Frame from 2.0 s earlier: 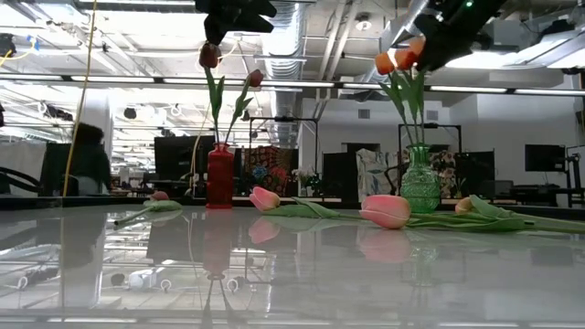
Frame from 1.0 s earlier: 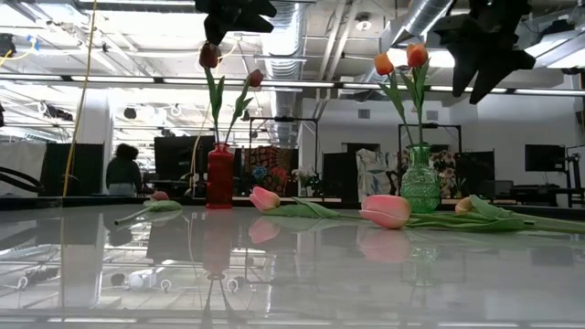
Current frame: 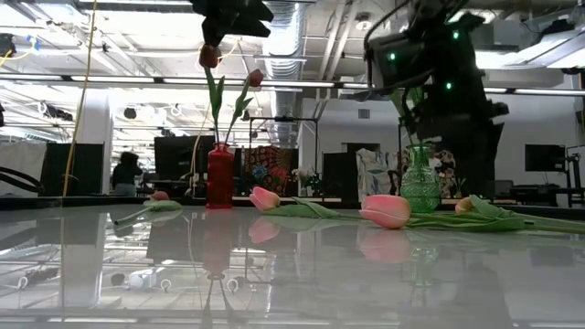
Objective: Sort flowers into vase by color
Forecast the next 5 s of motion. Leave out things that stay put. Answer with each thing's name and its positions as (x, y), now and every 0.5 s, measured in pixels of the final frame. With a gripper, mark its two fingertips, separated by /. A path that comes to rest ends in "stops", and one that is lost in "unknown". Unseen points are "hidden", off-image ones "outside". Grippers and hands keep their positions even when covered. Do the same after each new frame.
pale pink tulip: (501, 214) (501, 214) (499, 214) (489, 202) (491, 145) hidden hidden hidden hidden hidden hidden
robot's right gripper: (478, 181)/(488, 173) (480, 214)/(494, 207) (483, 219)/(494, 214) (484, 215)/(486, 215) (465, 155)/(467, 156) (473, 49)/(474, 52) outside outside outside outside outside

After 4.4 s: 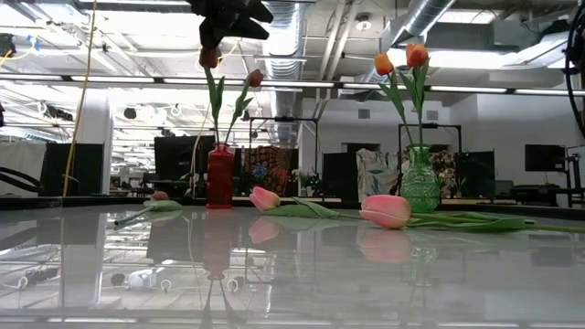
robot's left gripper: (268, 35)/(271, 21) (268, 35)/(271, 21) (268, 35)/(271, 22) (268, 35)/(271, 22) (267, 35)/(271, 22) (258, 46)/(261, 33) (252, 55)/(255, 43) (202, 98)/(208, 88) (164, 136)/(176, 133) (154, 180)/(166, 183) (154, 188)/(168, 193)
robot's right gripper: outside outside outside outside outside outside outside outside (529, 60)/(517, 73) (508, 80)/(502, 88) (511, 97)/(504, 102)

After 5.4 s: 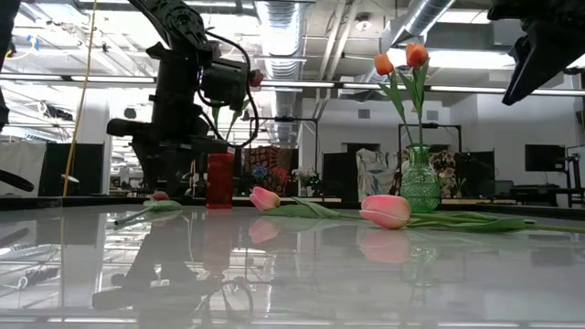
red tulip: (154, 208) (144, 208) (134, 208) (137, 205) (187, 187) (254, 143) (313, 83) (308, 59) (278, 38) (239, 44) (237, 53)
robot's left gripper: (154, 188)/(169, 192) (142, 206)/(159, 210) (154, 211)/(158, 213) (164, 211)/(165, 211) (219, 190)/(219, 190) (282, 138)/(282, 138) (341, 59)/(341, 59) (331, 47)/(331, 47) (290, 12)/(290, 12) (248, 21)/(248, 21) (245, 28)/(245, 28)

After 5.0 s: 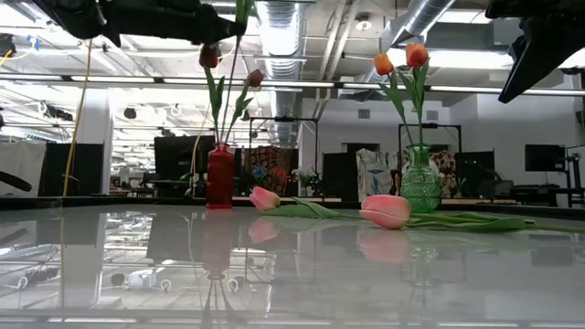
red tulip: (237, 53) (232, 63) (227, 73) (224, 102) stops
robot's left gripper: (245, 28)/(245, 28) (241, 39)/(241, 39) (234, 55)/(236, 55) (229, 65)/(236, 65) (216, 61)/(222, 60) (218, 56)/(217, 49) (225, 81)/(222, 74) (233, 90)/(230, 84) stops
robot's right gripper: (506, 95)/(500, 101) (506, 95)/(500, 101) (506, 95)/(500, 101) (506, 95)/(500, 101) (506, 94)/(499, 100) (498, 82)/(492, 92) (516, 105)/(505, 117) (537, 145)/(525, 152) (529, 149)/(519, 155) (484, 145)/(485, 152) (506, 183)/(504, 189)

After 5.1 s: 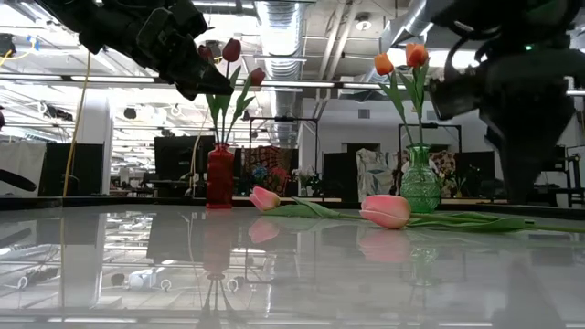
pink tulip: (459, 219) (459, 219) (458, 207) (455, 186) (453, 164) hidden hidden hidden hidden hidden hidden
robot's right gripper: (517, 195)/(514, 200) (551, 213)/(542, 216) (576, 240)/(562, 237) (565, 237)/(565, 237) (529, 173)/(528, 173) (472, 70)/(472, 71) outside outside outside outside outside

